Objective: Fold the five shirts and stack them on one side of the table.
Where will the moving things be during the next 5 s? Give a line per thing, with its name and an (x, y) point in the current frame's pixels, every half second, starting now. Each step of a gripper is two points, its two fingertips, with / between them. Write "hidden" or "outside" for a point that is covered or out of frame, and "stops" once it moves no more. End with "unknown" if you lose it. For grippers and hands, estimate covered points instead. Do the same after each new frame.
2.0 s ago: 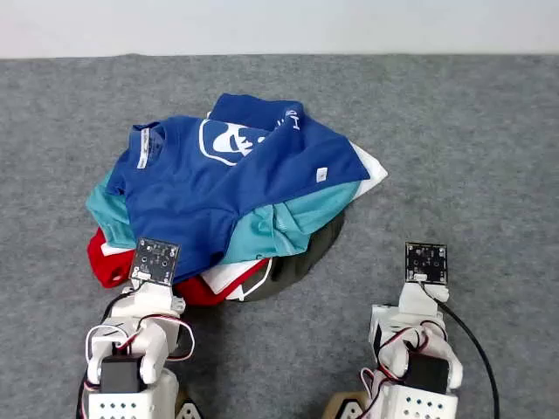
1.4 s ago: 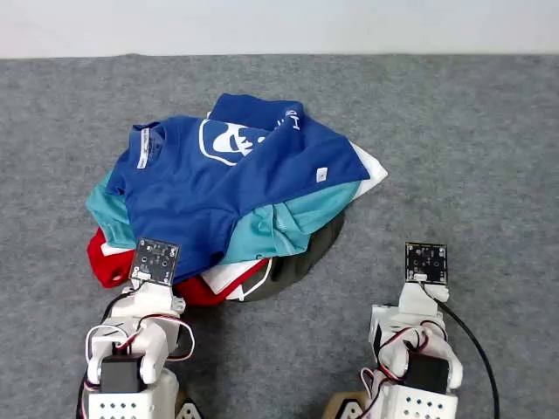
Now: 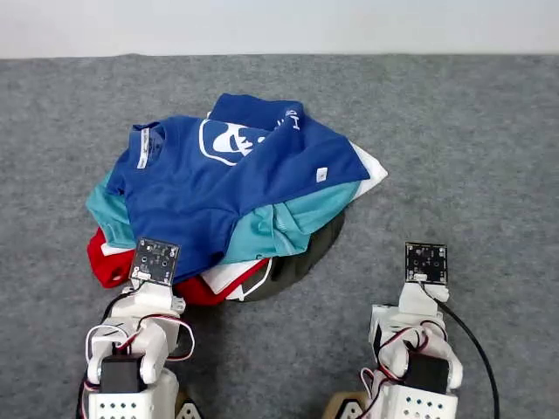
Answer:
blue shirt: (229, 179) (229, 179) (229, 179) (229, 179) (229, 178) (229, 178) (212, 170) (170, 154) (53, 178) (9, 219) (10, 236)
teal shirt: (227, 206) (227, 206) (227, 206) (227, 206) (227, 206) (227, 205) (202, 199) (139, 182) (45, 224) (8, 264) (6, 272)
white shirt: (243, 205) (243, 205) (243, 205) (243, 205) (243, 204) (243, 203) (231, 199) (200, 192) (117, 193) (54, 230) (43, 245)
left gripper: (161, 284)/(150, 282) (165, 285)/(155, 283) (177, 254)/(165, 251) (191, 229)/(176, 225) (212, 232)/(192, 224) (232, 236)/(209, 224) (207, 214)/(185, 204) (113, 156)/(102, 156) outside outside outside

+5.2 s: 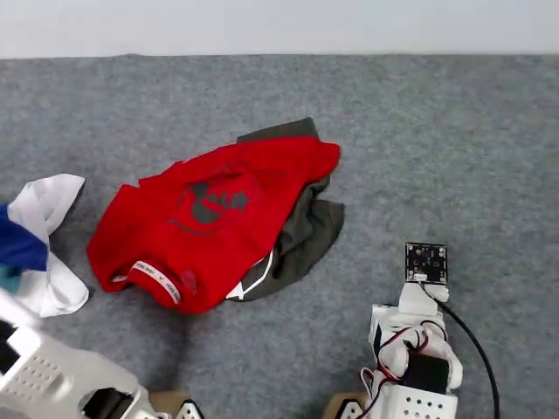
blue shirt: (13, 240) (24, 241) (23, 246) stops
teal shirt: (7, 272) (20, 234) (19, 237) stops
red shirt: (208, 220) (208, 220) (208, 220) (208, 220) (200, 211) (114, 192) (46, 180) (51, 197) stops
left gripper: outside (28, 169)/(2, 182) (164, 187)/(133, 182) (258, 250)/(224, 227) (238, 202)/(228, 197) outside outside outside (77, 115)/(37, 124) (192, 194)/(157, 190) (220, 203)/(196, 199)

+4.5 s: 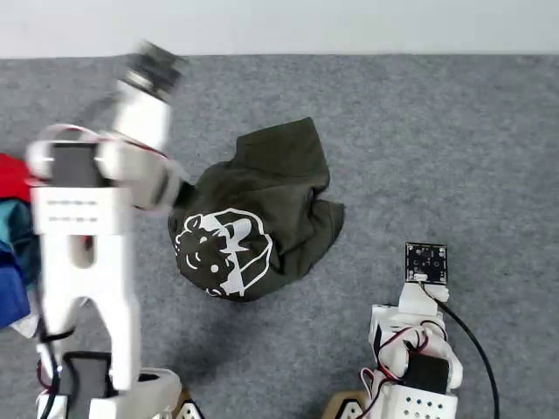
dark olive shirt with bear print: (259, 215) (259, 211) (259, 208) (249, 207) (222, 209) (203, 222) (209, 220) stops
left gripper: (192, 194)/(157, 190) (220, 203)/(196, 199) (249, 213)/(234, 208) (235, 214)/(225, 210) (157, 203)/(147, 203) (112, 203)/(100, 204) (153, 163)/(118, 166) (235, 147)/(197, 142) (305, 174)/(277, 163) (307, 183)/(283, 172) (302, 188)/(282, 177)
right gripper: (404, 295)/(414, 296) (404, 295)/(414, 296) (404, 295)/(414, 296) (403, 295)/(413, 295) (401, 293)/(411, 294) (395, 265)/(405, 264) (396, 266)/(406, 264) (396, 272)/(407, 271) (398, 280)/(408, 279) (400, 285)/(411, 284) (400, 285)/(411, 284)

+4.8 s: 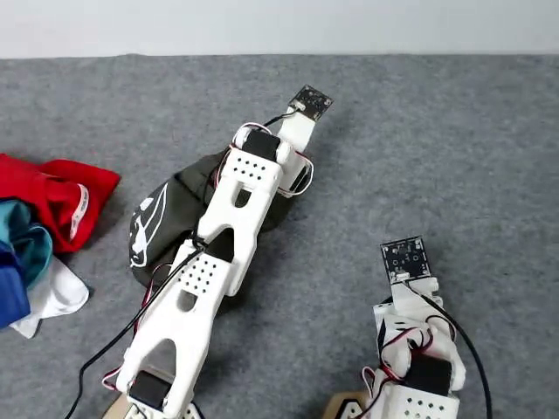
dark olive shirt with bear print: (212, 223) (212, 223) (212, 223) (212, 223) (212, 223) (211, 223) (218, 208) (209, 199) (194, 226) (196, 244) (225, 231)
left gripper: (303, 185)/(283, 174) (300, 192)/(280, 182) (296, 198)/(276, 191) (302, 204)/(276, 193) (308, 200)/(278, 187) (291, 185)/(277, 178) (291, 128)/(282, 124) (225, 72)/(214, 69) (138, 158)/(126, 157) (148, 209)/(136, 207) (250, 171)/(239, 164)
right gripper: (400, 285)/(411, 284) (400, 285)/(411, 284) (400, 285)/(411, 284) (400, 285)/(411, 284) (400, 285)/(411, 284) (400, 285)/(411, 284) (403, 279)/(413, 278) (403, 266)/(413, 265) (377, 258)/(388, 255) (364, 237)/(379, 233) (407, 237)/(427, 236)

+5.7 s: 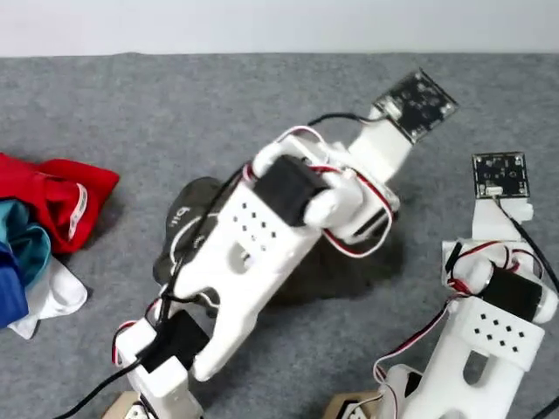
dark olive shirt with bear print: (278, 248) (271, 255) (271, 255) (271, 254) (276, 244) (282, 218) (261, 227) (262, 248) (264, 252) (268, 253) (275, 252)
left gripper: (376, 223)/(362, 213) (346, 166)/(307, 150) (267, 145)/(224, 141) (250, 157)/(212, 148) (239, 161)/(203, 153) (206, 151)/(166, 148) (190, 144)/(148, 144) (216, 166)/(179, 163) (278, 191)/(247, 182) (284, 183)/(264, 176) (281, 171)/(264, 164)
right gripper: (454, 255)/(480, 258) (419, 262)/(450, 265) (386, 250)/(419, 253) (391, 255)/(403, 256) (397, 210)/(408, 211) (393, 118)/(404, 115) (353, 162)/(363, 156) (355, 266)/(364, 260) (355, 300)/(363, 294) (368, 292)/(377, 285) (397, 264)/(407, 258)

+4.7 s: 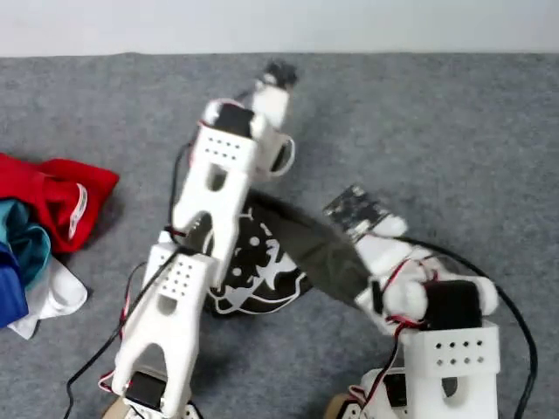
dark olive shirt with bear print: (271, 253) (278, 251) (278, 251) (283, 236) (333, 199) (356, 206) (358, 219) (368, 197) (368, 195) (363, 202) (362, 203)
left gripper: (278, 173)/(264, 168) (284, 169)/(265, 162) (284, 191)/(271, 185) (273, 168)/(262, 163) (235, 58)/(224, 54) (228, 57)/(213, 53) (237, 138)/(221, 133) (221, 168)/(207, 163) (202, 166)/(188, 163) (212, 177)/(195, 174) (230, 226)/(210, 224)
right gripper: (377, 285)/(386, 278) (411, 250)/(421, 244) (404, 255)/(414, 250) (411, 226)/(421, 221) (452, 115)/(464, 111) (462, 113)/(474, 110) (473, 153)/(485, 150) (475, 88)/(488, 86) (452, 55)/(481, 43) (432, 118)/(466, 105) (413, 207)/(443, 196)

